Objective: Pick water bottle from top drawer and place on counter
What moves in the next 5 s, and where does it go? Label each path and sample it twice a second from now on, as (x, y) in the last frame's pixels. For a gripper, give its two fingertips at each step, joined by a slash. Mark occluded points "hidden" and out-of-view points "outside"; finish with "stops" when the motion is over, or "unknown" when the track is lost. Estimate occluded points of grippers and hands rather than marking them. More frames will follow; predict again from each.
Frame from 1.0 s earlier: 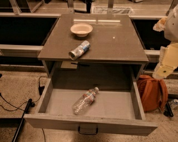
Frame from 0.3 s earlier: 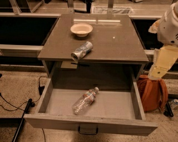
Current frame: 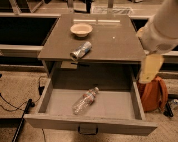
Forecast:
clear plastic water bottle: (85, 102) (85, 102) (85, 102) (85, 102) (85, 102) (85, 102) (85, 102) (88, 103) (90, 103) (94, 88) (96, 72)
robot gripper with yellow fingers: (143, 82)/(137, 34) (141, 98)/(126, 53) (135, 103)/(113, 61) (125, 104)/(99, 73) (116, 103)/(89, 79) (110, 107)/(85, 85) (105, 110)/(83, 91) (99, 110)/(83, 97) (95, 108)/(85, 100) (99, 94)/(90, 84) (102, 77)/(92, 65)

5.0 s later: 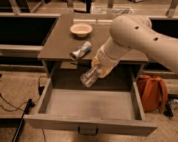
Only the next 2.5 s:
clear plastic water bottle: (96, 72) (98, 54) (104, 41) (108, 42) (112, 44) (114, 44)
robot gripper with yellow fingers: (102, 77)/(92, 65) (102, 61)/(95, 47) (106, 47)/(102, 34) (109, 50)/(106, 32) (112, 52)/(109, 30) (114, 54)/(112, 29)

